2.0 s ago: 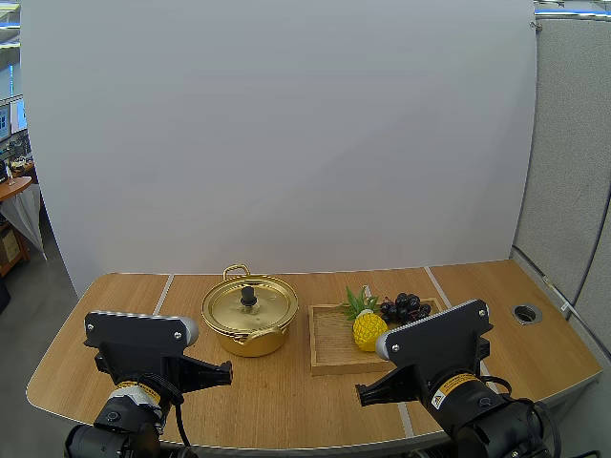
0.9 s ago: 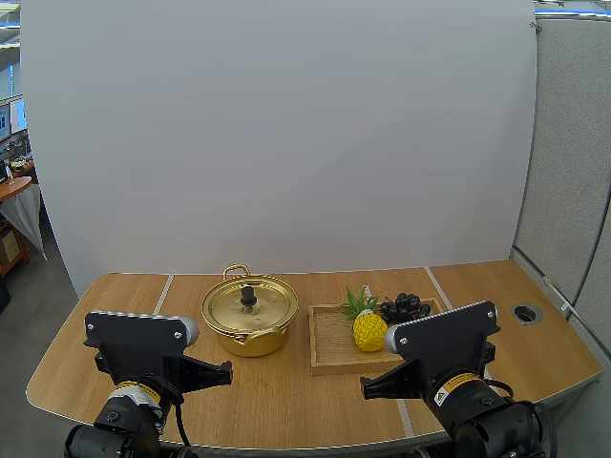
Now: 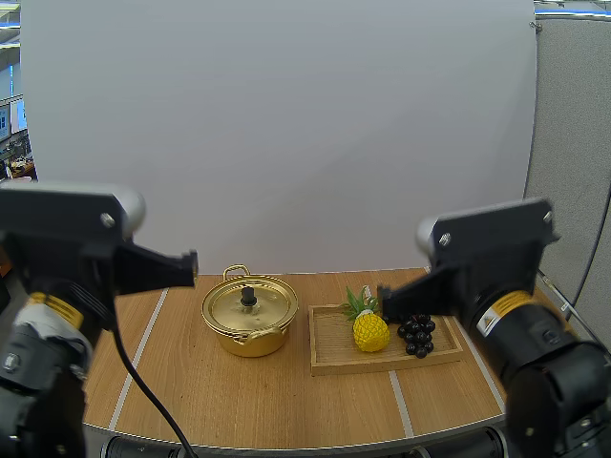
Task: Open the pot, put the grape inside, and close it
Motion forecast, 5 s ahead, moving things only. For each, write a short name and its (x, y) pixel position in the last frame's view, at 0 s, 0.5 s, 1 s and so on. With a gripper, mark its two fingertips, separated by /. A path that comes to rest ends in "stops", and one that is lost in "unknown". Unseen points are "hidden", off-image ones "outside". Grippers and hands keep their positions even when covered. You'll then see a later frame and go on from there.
left gripper: (126, 213)/(120, 212) (107, 188)/(101, 184) (154, 212)/(148, 208) (185, 223)/(175, 231) (212, 237)/(196, 258) (231, 256)/(210, 292) (243, 266)/(222, 301) (253, 273)/(234, 303) (259, 280)/(242, 304) (256, 285)/(243, 302) (253, 291)/(245, 301)
right gripper: (439, 237)/(445, 235) (457, 204)/(462, 199) (453, 210)/(458, 204) (429, 237)/(430, 229) (413, 260)/(410, 240) (411, 276)/(402, 232) stops

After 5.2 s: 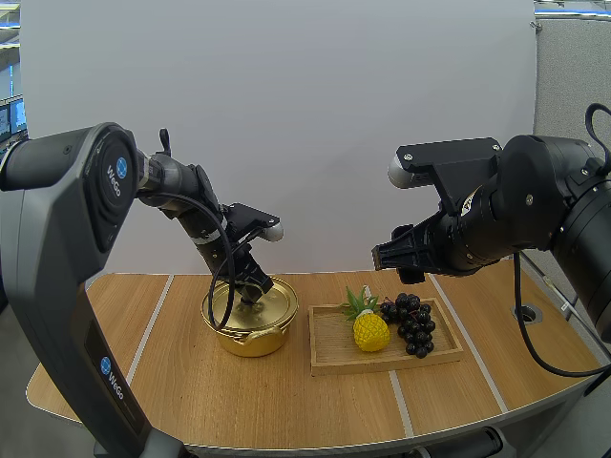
gold pot lid with black knob: (249, 303) (249, 281) (225, 142) (201, 3) (194, 0) stops
left gripper: (252, 293)/(245, 301) (252, 271)/(245, 279) (227, 135)/(220, 139) (201, 0)/(194, 0) (194, 0)/(186, 0) stops
right gripper: (411, 280)/(400, 231) (411, 280)/(400, 231) (411, 280)/(400, 230) (411, 280)/(400, 230) (399, 278)/(390, 235) (400, 281)/(391, 245) (409, 287)/(401, 255) (416, 296)/(410, 267) (413, 302)/(407, 274) (408, 313)/(403, 285) (404, 323)/(401, 297)

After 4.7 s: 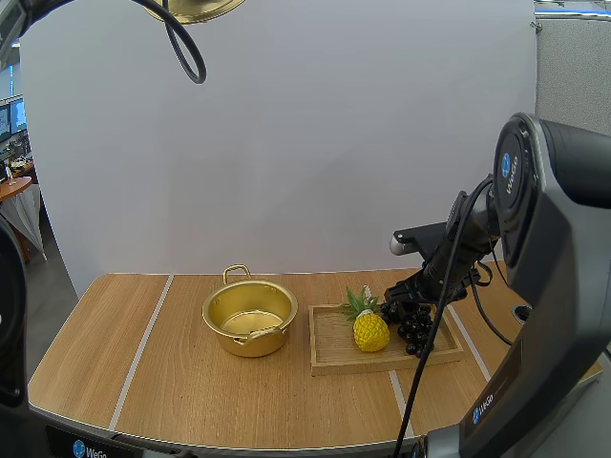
bunch of dark grapes: (411, 323) (411, 323) (410, 323) (409, 323) (410, 315) (401, 290) (341, 268) (274, 275) (267, 284) (261, 292) (256, 299)
right gripper: (407, 317)/(402, 289) (403, 327)/(401, 302) (401, 327)/(401, 306) (399, 327)/(401, 311) (400, 318)/(401, 303) (390, 291)/(390, 274) (329, 268)/(330, 249) (257, 275)/(263, 257) (252, 285)/(258, 268) (247, 295)/(254, 279) (243, 303)/(250, 288)

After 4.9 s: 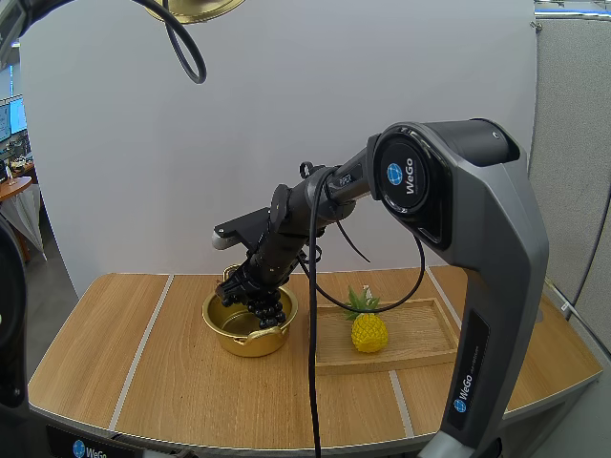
bunch of dark grapes: (256, 299) (254, 303) (252, 306) stops
right gripper: (243, 302)/(250, 287) (242, 307)/(249, 292) (241, 312)/(248, 298) (241, 317)/(249, 301) (239, 319)/(252, 300) (235, 303)/(249, 279) (235, 267)/(236, 238) (245, 234)/(232, 194) (290, 290)/(281, 259) (333, 319)/(328, 303) (353, 326)/(349, 317)

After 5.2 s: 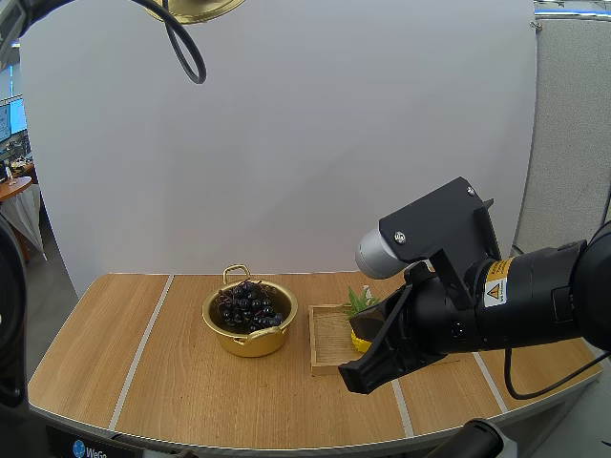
gold pot lid with black knob: (193, 0) (196, 0) (205, 59) (220, 156) (230, 221) (241, 261) (245, 281) (247, 299) stops
left gripper: (193, 0)/(185, 0) (196, 0)/(188, 0) (206, 55)/(198, 58) (220, 146)/(213, 154) (231, 210)/(223, 219) (243, 250)/(235, 259) (248, 271)/(241, 279) (250, 289)/(243, 297) (251, 292)/(244, 300) stops
right gripper: (354, 327)/(350, 319) (357, 327)/(353, 319) (362, 327)/(358, 318) (368, 326)/(364, 317) (379, 323)/(375, 314) (382, 323)/(379, 314) stops

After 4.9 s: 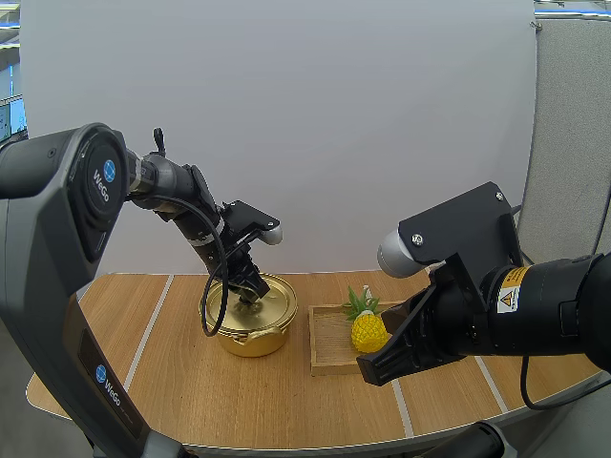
left gripper: (251, 293)/(244, 301) (263, 282)/(240, 306) (261, 186)/(236, 213) (240, 95)/(205, 145) (206, 39)/(161, 100) (152, 37)/(94, 90) (125, 130)/(109, 150) (124, 180)/(118, 181) (151, 245)/(145, 244) (171, 294)/(164, 294) (174, 319)/(168, 319)
right gripper: (385, 323)/(382, 315) (385, 323)/(382, 315) (385, 323)/(382, 315) (385, 323)/(382, 315) (389, 321)/(386, 312) (399, 315)/(397, 306) (406, 291)/(406, 282) (414, 226)/(418, 219) (412, 275)/(418, 272) (407, 318)/(412, 316) (410, 327)/(415, 325)

